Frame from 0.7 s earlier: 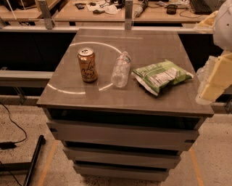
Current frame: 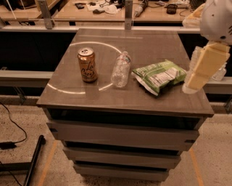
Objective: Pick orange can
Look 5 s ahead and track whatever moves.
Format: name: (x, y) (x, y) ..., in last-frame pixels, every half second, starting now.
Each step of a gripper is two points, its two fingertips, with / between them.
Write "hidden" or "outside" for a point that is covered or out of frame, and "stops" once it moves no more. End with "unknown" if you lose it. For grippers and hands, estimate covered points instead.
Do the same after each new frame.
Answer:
robot gripper: (189, 91)/(192, 64) (145, 71)/(146, 49) (116, 64)/(117, 44) (100, 64)/(101, 44) (92, 65)/(94, 47) (85, 66)/(88, 49) (84, 67)/(87, 51) (82, 69)/(86, 53) (80, 68)/(83, 56) (78, 66)/(81, 57) (79, 61)/(82, 53)

